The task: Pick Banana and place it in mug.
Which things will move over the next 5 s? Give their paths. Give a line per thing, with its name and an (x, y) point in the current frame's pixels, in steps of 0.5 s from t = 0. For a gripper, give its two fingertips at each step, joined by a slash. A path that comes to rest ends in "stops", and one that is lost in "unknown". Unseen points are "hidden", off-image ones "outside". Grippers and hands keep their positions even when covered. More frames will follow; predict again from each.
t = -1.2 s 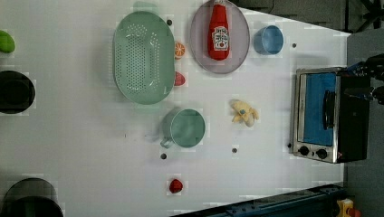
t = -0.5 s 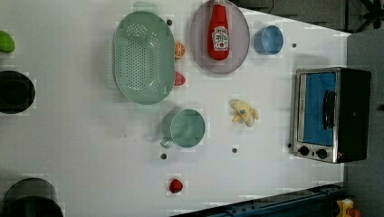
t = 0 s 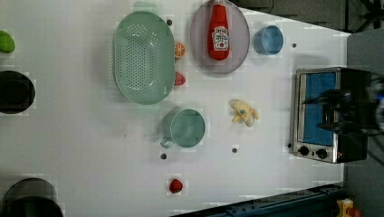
peeled toy banana: (244, 113) (244, 113) (244, 113) (245, 112) (245, 110) (258, 113) (272, 119) (278, 124) (273, 134) (216, 144) (194, 135)
black robot gripper: (302, 103)/(317, 126) (264, 108)/(279, 127) (247, 108)/(262, 124) (240, 111)/(254, 122) (239, 109)/(252, 116) (253, 111)/(263, 117) (267, 117)/(278, 124) (273, 123)/(284, 130) (267, 132)/(279, 140) (211, 142)/(223, 149) (188, 132)/(202, 143)

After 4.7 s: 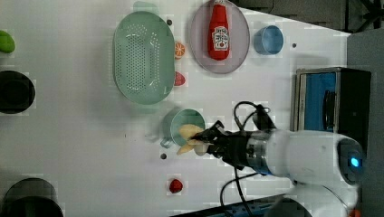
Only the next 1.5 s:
peeled toy banana: (195, 140) (193, 132) (187, 127) (187, 127)
black robot gripper: (190, 138)/(203, 146) (187, 128)/(201, 141) (198, 115)/(214, 140) (227, 111)/(243, 139)

